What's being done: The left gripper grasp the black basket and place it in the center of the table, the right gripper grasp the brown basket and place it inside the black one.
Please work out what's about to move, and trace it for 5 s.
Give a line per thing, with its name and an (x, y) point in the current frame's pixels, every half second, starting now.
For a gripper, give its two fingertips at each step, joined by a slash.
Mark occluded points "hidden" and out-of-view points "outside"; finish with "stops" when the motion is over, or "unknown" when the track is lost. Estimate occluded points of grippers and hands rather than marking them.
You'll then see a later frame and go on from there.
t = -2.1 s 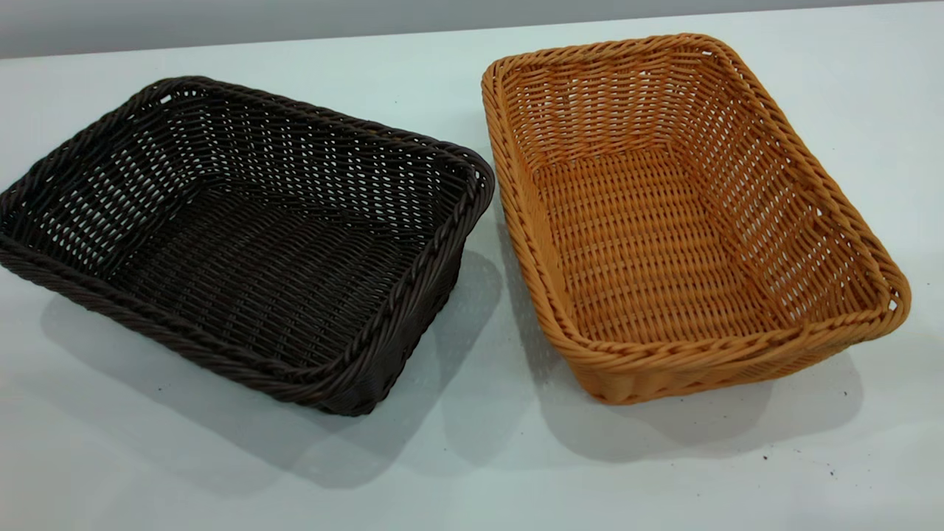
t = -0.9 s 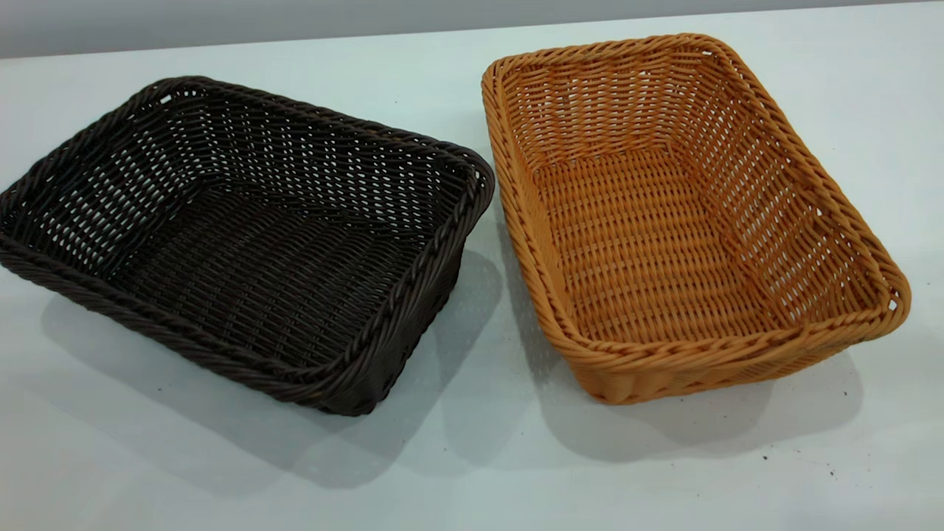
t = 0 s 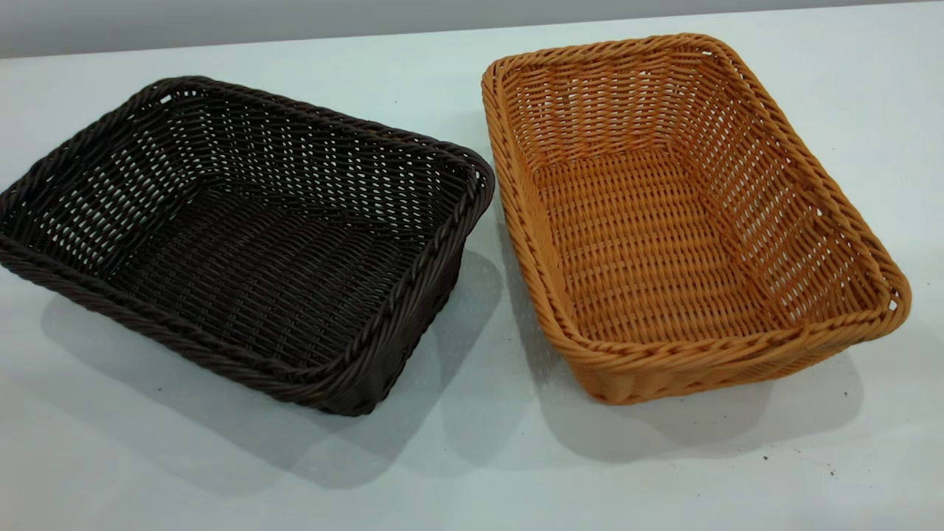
right gripper: outside outside outside outside outside outside outside (855, 21)/(943, 97) (760, 218)/(898, 307) (755, 293)/(893, 371) (730, 312)/(855, 389)

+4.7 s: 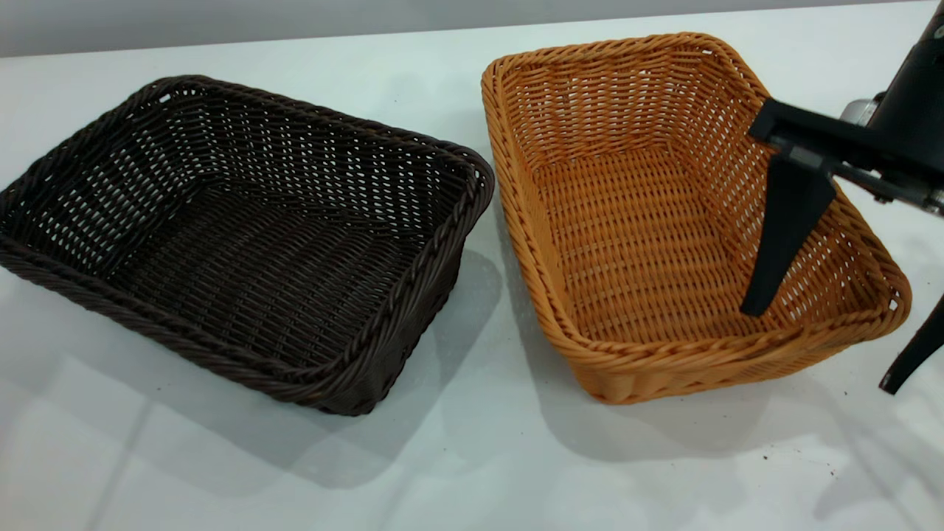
black wicker basket: (248, 243) (248, 243) (248, 243) (239, 250) (225, 260) stops
brown wicker basket: (683, 220) (682, 219) (654, 204) (623, 165) (589, 110) (649, 33) hidden hidden hidden hidden hidden
left gripper: outside outside outside outside outside outside outside outside outside (171, 126)/(259, 151) (202, 149)/(262, 161)
right gripper: (749, 313)/(887, 389) (717, 311)/(831, 387) (724, 300)/(802, 355) (729, 244)/(784, 278) (733, 158)/(774, 170) outside outside outside outside outside outside

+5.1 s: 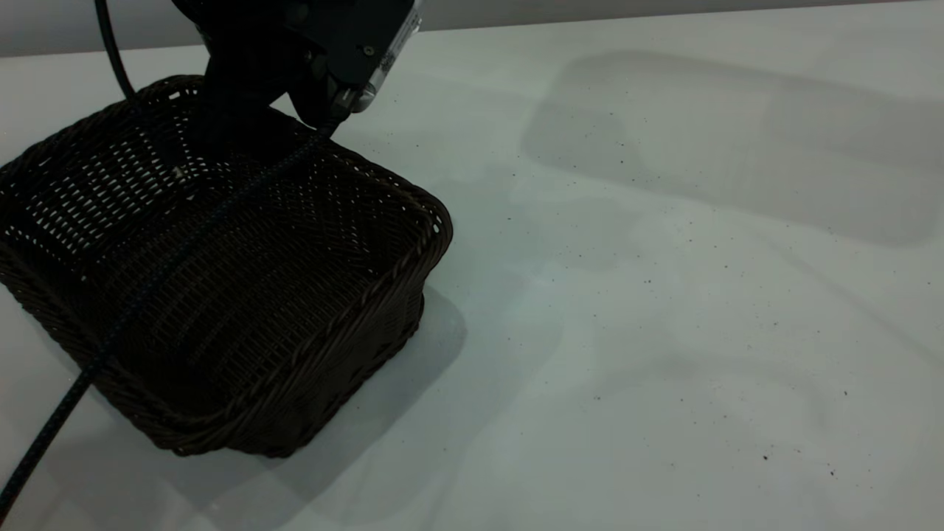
black wicker basket: (220, 264) (245, 288) (356, 293) (361, 283) (366, 273) (370, 266) (373, 260) stops
left gripper: (207, 153)/(263, 162) (214, 171)/(258, 176) (313, 176)/(351, 188) (317, 166)/(356, 177) (320, 157)/(361, 166) (324, 143)/(369, 154) (327, 128)/(378, 143) (330, 115)/(386, 133) outside outside outside

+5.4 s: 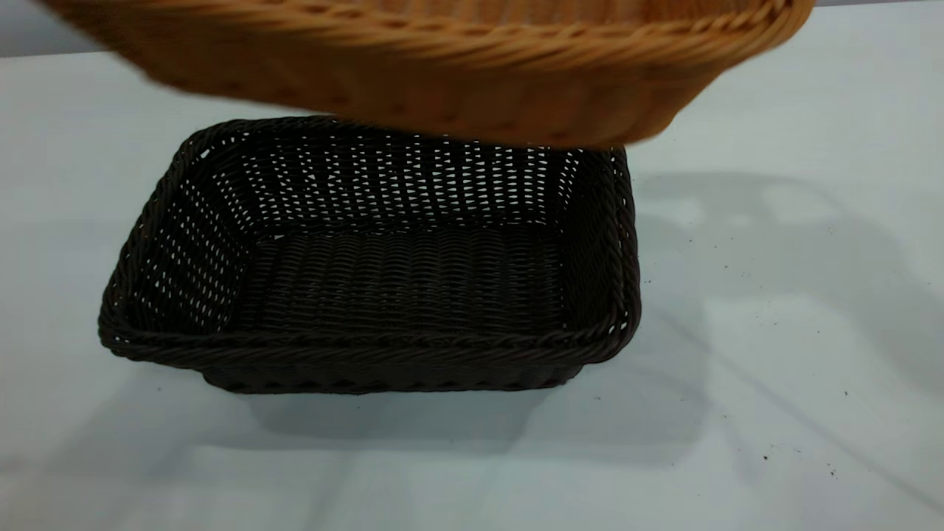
brown wicker basket: (428, 7) (372, 70) (375, 122) (381, 149) (378, 141) (373, 150) (367, 164) (361, 177) (360, 195) (360, 209) (360, 209)
right gripper: outside (639, 35)/(684, 18) (638, 81)/(684, 62) (633, 114)/(681, 95) (626, 109)/(674, 91) (616, 120)/(664, 101) (605, 135)/(653, 115) (594, 150)/(642, 129) (575, 156)/(642, 142) (563, 147)/(651, 147) (588, 55)/(686, 60)

